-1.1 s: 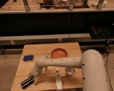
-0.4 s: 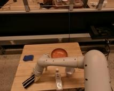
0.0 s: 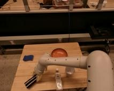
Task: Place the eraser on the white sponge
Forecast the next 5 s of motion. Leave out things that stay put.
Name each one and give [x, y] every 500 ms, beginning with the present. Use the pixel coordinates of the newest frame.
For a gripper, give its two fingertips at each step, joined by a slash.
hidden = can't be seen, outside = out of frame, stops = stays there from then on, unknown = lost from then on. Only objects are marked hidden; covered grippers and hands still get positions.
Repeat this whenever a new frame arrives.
black eraser with white stripes: [31, 81] [31, 78] [32, 73] [32, 68] [32, 65] [32, 61] [32, 59] [32, 57] [31, 56] stops
robot's right gripper: [34, 78]/[33, 76] [34, 74]/[33, 73] [35, 70]/[34, 68] [35, 65]/[35, 64] [35, 62]/[35, 60] [35, 59]/[34, 57] [35, 56]/[34, 55] [35, 54]/[35, 53] [34, 54]/[34, 53] [34, 53]/[34, 52] [35, 54]/[33, 51]

